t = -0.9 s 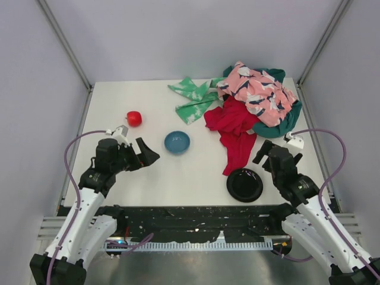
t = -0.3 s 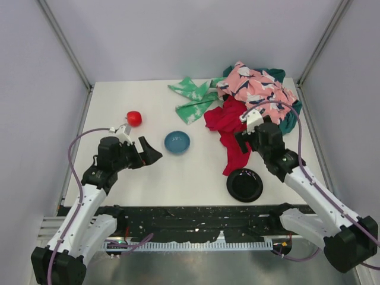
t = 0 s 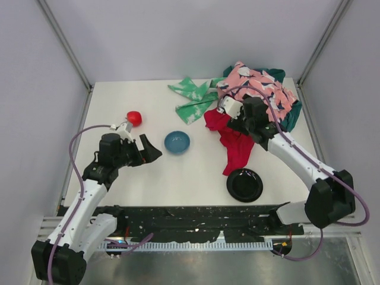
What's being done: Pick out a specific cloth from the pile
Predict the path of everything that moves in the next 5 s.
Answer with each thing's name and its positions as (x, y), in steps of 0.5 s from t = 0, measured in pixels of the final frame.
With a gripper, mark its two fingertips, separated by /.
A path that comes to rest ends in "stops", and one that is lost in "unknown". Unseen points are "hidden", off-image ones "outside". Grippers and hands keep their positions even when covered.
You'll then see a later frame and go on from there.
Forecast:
pink patterned cloth: (257, 93) (256, 90) (254, 92) (239, 80) (259, 27) (282, 73) (290, 106) (290, 108) (289, 111) stops
red cloth: (233, 131) (232, 132) (232, 133) (226, 130) (243, 90) (251, 103) (253, 115) (253, 116) (247, 118) stops
dark teal cloth: (270, 106) (269, 106) (268, 106) (264, 115) (264, 114) (261, 121) (259, 125) (259, 125) (255, 125) stops
black cloth: hidden hidden hidden (242, 116) (224, 116) (223, 113) (225, 112) (225, 112) (218, 113) (171, 85) (115, 114)
left gripper: (161, 154)/(142, 135) (161, 151)/(144, 130) (162, 150)/(145, 129) (164, 147)/(146, 127) (171, 140)/(153, 119) (200, 120)/(187, 97) (223, 114)/(215, 92) (226, 115)/(223, 102) (210, 109)/(207, 105) (164, 70)/(160, 63) (94, 103)/(89, 94)
right gripper: (229, 126)/(239, 131) (233, 118)/(244, 124) (239, 114)/(246, 117) (242, 94)/(246, 97) (273, 50)/(275, 53) (285, 73)/(286, 77) (286, 95)/(287, 100) (283, 105)/(284, 109) (279, 114)/(281, 119) (274, 119)/(278, 123) (270, 121)/(281, 122)

